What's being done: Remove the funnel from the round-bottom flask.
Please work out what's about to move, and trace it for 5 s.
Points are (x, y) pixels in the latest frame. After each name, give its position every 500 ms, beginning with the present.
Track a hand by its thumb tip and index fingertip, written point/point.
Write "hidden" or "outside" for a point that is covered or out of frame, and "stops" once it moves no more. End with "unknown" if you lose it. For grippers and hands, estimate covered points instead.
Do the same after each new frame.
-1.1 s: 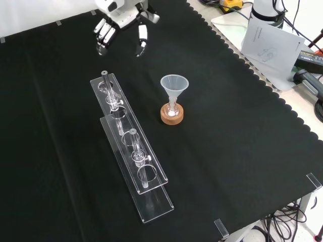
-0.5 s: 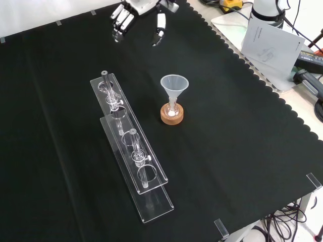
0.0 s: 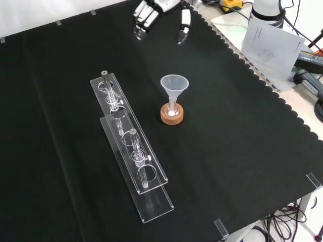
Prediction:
translucent plastic funnel: (174, 89) (174, 89) (174, 89) (174, 89) (174, 89) (174, 89) (174, 89) (174, 89) (175, 86) (176, 81) (177, 76)
white five-fingered robot hand: (179, 42)/(140, 38) (193, 53)/(154, 51) (208, 63)/(167, 63) (209, 74)/(170, 76) (204, 82)/(164, 86) (198, 85)/(158, 89) (196, 87)/(156, 91) (193, 89)/(155, 93) (192, 88)/(155, 91) (191, 84)/(156, 85) (191, 80)/(157, 80)

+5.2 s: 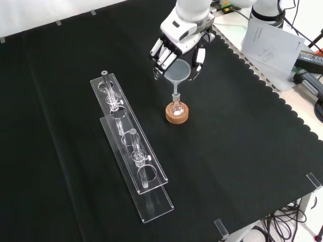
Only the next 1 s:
translucent plastic funnel: (177, 74) (179, 60) (180, 48)
white five-fingered robot hand: (190, 79)/(157, 78) (192, 65)/(158, 61) (193, 54)/(158, 47)

